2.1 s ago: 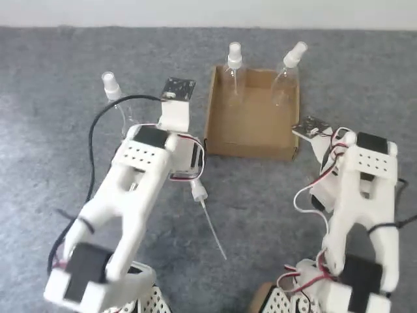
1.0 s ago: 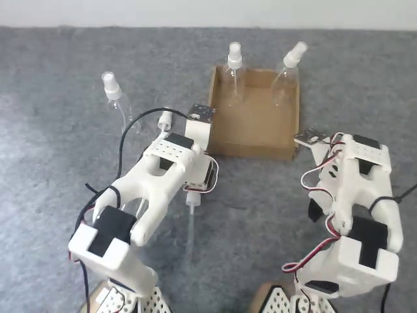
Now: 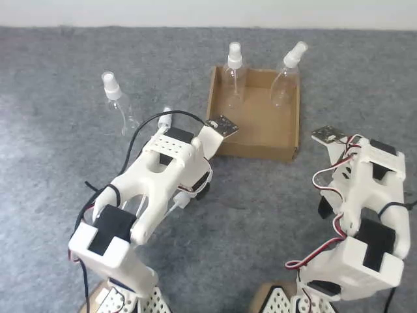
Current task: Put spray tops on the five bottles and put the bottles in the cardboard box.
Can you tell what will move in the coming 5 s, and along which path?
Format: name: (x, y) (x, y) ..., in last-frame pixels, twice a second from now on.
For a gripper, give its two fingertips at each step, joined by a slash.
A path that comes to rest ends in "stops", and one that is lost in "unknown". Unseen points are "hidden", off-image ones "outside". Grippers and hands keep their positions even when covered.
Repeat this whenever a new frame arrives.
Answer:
white spray top with tube: (170, 211) (168, 209) hidden (120, 145) (119, 137) (118, 130) (119, 128) (124, 128) (138, 135) (156, 144) (175, 153)
clear plastic bottle: hidden hidden (345, 166) (263, 166) (205, 178) (193, 187) (191, 190) (191, 191) (192, 189) (195, 185) (197, 181)
left gripper: (179, 185)/(200, 198) (179, 185)/(195, 196) (163, 173)/(178, 181) (122, 140)/(141, 140) (93, 115)/(114, 108) (86, 106)/(106, 96) (87, 102)/(106, 92) (93, 103)/(112, 93) (110, 109)/(130, 101) (134, 119)/(153, 113) (157, 128)/(176, 126)
right gripper: (322, 217)/(351, 203) (323, 215)/(351, 203) (329, 187)/(357, 176) (251, 176)/(276, 161) (196, 186)/(217, 168) (184, 196)/(204, 177) (182, 202)/(202, 180) (181, 203)/(202, 181) (181, 197)/(203, 176) (180, 188)/(204, 169) (179, 179)/(206, 162)

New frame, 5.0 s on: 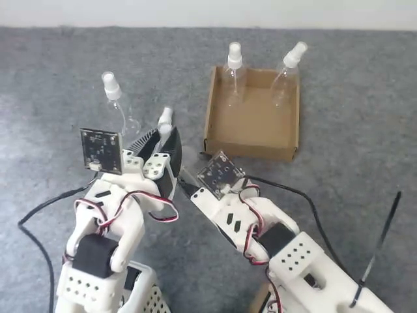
white spray top with tube: (175, 153) (185, 156) (193, 158) (201, 152) (213, 138) (219, 101) (203, 80) (203, 97) (236, 80) (231, 63) (229, 73)
clear plastic bottle: (197, 181) (204, 178) (210, 176) (214, 171) (220, 159) (222, 127) (207, 109) (208, 124) (236, 104) (229, 85) (227, 92)
left gripper: (157, 128)/(176, 126) (169, 130)/(188, 130) (179, 131)/(197, 133) (180, 133)/(202, 139) (176, 141)/(208, 152) (178, 142)/(213, 157) (184, 140)/(215, 158) (179, 137)/(209, 156) (162, 136)/(188, 144) (129, 138)/(133, 138) (128, 141)/(132, 141)
right gripper: (179, 179)/(206, 162) (184, 182)/(210, 157) (189, 182)/(213, 154) (194, 174)/(220, 147) (201, 155)/(232, 136) (203, 124)/(238, 111) (189, 111)/(225, 99) (191, 126)/(224, 112) (220, 104)/(253, 94) (217, 87)/(246, 80) (213, 86)/(243, 81)

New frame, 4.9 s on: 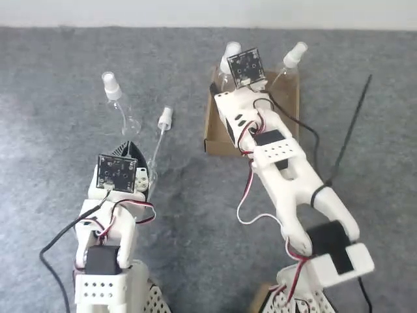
white spray top with tube: (229, 72) (228, 77) (227, 81) (226, 86) (227, 88) (228, 89) hidden hidden (237, 88) stops
clear plastic bottle: (227, 91) (226, 95) (225, 100) (224, 104) (224, 105) (225, 106) (231, 107) (235, 108) stops
left gripper: (128, 141)/(132, 141) (128, 141)/(132, 141) (128, 142)/(132, 142) (128, 143)/(132, 143) (128, 143)/(132, 143) (128, 143)/(132, 143) (128, 143)/(132, 143) (128, 143)/(132, 143) (128, 143)/(132, 143) (120, 138)/(124, 138) (116, 142)/(133, 146)
right gripper: (212, 85)/(243, 80) (213, 92)/(242, 86) (214, 100)/(241, 93) (214, 108)/(240, 99) (213, 109)/(240, 101) (213, 109)/(241, 101) (217, 109)/(251, 100) (218, 109)/(259, 101) (223, 99)/(269, 93) (241, 138)/(286, 131) (256, 178)/(298, 168)

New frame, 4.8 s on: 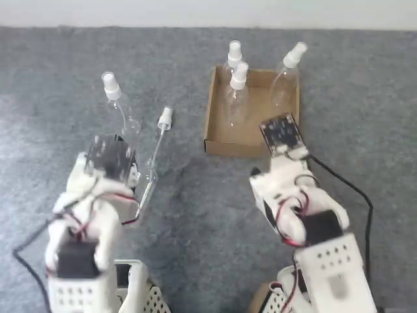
white spray top with tube: (161, 135) (161, 135) (161, 135) (167, 136) (178, 135) (181, 135) (181, 136) (181, 136) (180, 136) (175, 135) (144, 116)
clear plastic bottle: (139, 195) (139, 195) (139, 195) (153, 196) (176, 195) (180, 194) (180, 194) (180, 194) (178, 194) (167, 193) (165, 192)
left gripper: (113, 135)/(119, 135) (119, 153)/(154, 163) (121, 185)/(150, 196) (137, 191)/(164, 200) (162, 180)/(193, 184) (161, 166)/(193, 174) (158, 128)/(192, 134) (161, 117)/(189, 121) (164, 117)/(185, 119) (167, 117)/(182, 119) (132, 97)/(152, 98)
right gripper: (253, 170)/(296, 161) (261, 191)/(300, 179) (261, 191)/(300, 179) (261, 191)/(300, 179) (261, 191)/(300, 179) (261, 191)/(300, 179) (261, 191)/(300, 179) (261, 192)/(300, 180) (261, 194)/(300, 182) (261, 194)/(300, 182) (261, 188)/(301, 177)

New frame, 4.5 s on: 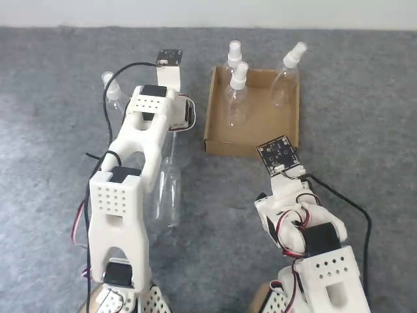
white spray top with tube: (175, 135) (144, 116) (114, 97) (83, 78) hidden hidden hidden hidden hidden hidden (158, 192)
clear plastic bottle: (167, 193) (165, 192) (163, 191) (161, 190) hidden hidden hidden hidden (292, 177) (363, 187) (369, 188)
left gripper: (167, 117)/(182, 119) (132, 97)/(152, 98) (98, 77)/(121, 77) (63, 57)/(90, 56) outside outside outside outside (71, 161)/(91, 164) (146, 169)/(165, 174) (160, 169)/(177, 174)
right gripper: (261, 194)/(300, 182) (261, 188)/(301, 177) (261, 183)/(303, 172) (261, 178)/(304, 168) (221, 184)/(259, 175) (180, 190)/(215, 182) (148, 195)/(178, 188) (195, 189)/(220, 178) (284, 189)/(309, 174) (350, 199)/(377, 187) (356, 200)/(383, 189)

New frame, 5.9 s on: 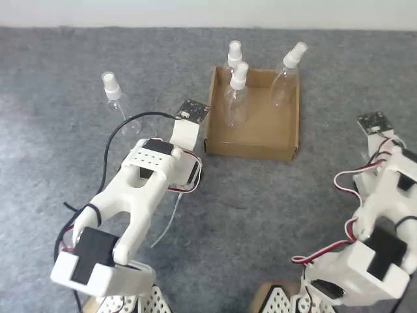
white spray top with tube: (178, 200) (178, 200) (174, 202) (166, 207) (162, 202) (148, 172) (135, 142) (132, 139) (136, 137) (145, 140) (156, 146)
clear plastic bottle: (373, 177) (371, 178) (371, 178) hidden hidden hidden (246, 173) (217, 186) (199, 194) stops
left gripper: (173, 178)/(198, 185) (173, 178)/(198, 185) (176, 179)/(192, 184) (168, 185)/(184, 190) (163, 180)/(180, 184) (142, 152)/(162, 152) (121, 125)/(145, 120) (109, 120)/(130, 110) (107, 114)/(127, 104) (119, 118)/(139, 108) (133, 125)/(152, 116)
right gripper: (359, 188)/(386, 177) (356, 194)/(387, 178) (356, 192)/(387, 177) (357, 186)/(389, 173) (351, 187)/(378, 174) (294, 185)/(319, 169) (237, 183)/(260, 164) (203, 200)/(227, 171) (183, 209)/(207, 175) (182, 208)/(206, 176) (180, 207)/(206, 177)

